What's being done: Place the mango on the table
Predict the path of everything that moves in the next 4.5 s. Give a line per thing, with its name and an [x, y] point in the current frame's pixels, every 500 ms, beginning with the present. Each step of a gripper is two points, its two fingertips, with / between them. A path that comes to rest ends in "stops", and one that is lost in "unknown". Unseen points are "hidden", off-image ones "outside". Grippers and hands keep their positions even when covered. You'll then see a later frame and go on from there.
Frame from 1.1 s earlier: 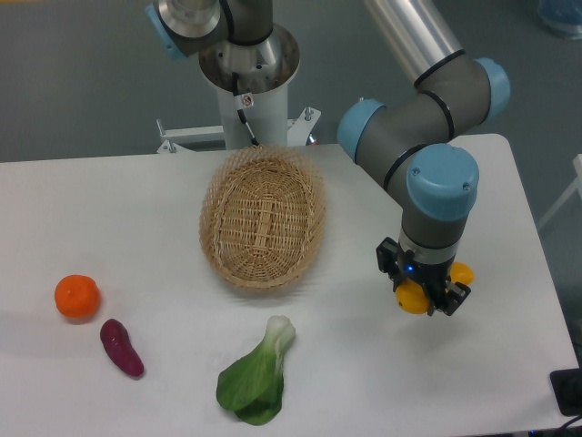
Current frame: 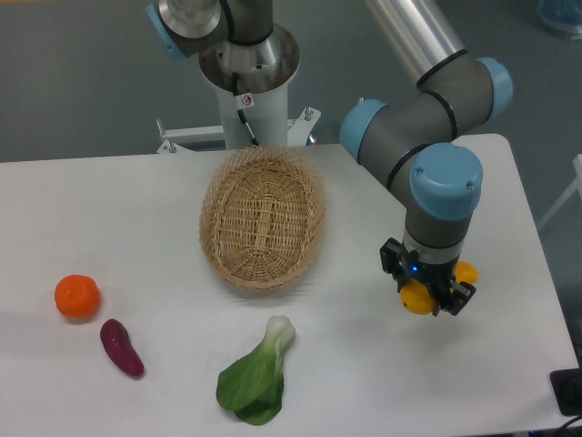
yellow mango: [436, 287] [444, 283] [450, 278] [428, 261] [407, 252] [396, 251] stops
gripper: [435, 309]/[405, 290] [442, 306]/[412, 287] [451, 299]/[421, 283] [426, 278]/[400, 261] [403, 270]/[380, 252] [398, 268]/[366, 238] [429, 276]/[392, 245] [442, 294]/[403, 259] [441, 310]/[399, 275] [439, 309]/[397, 274]

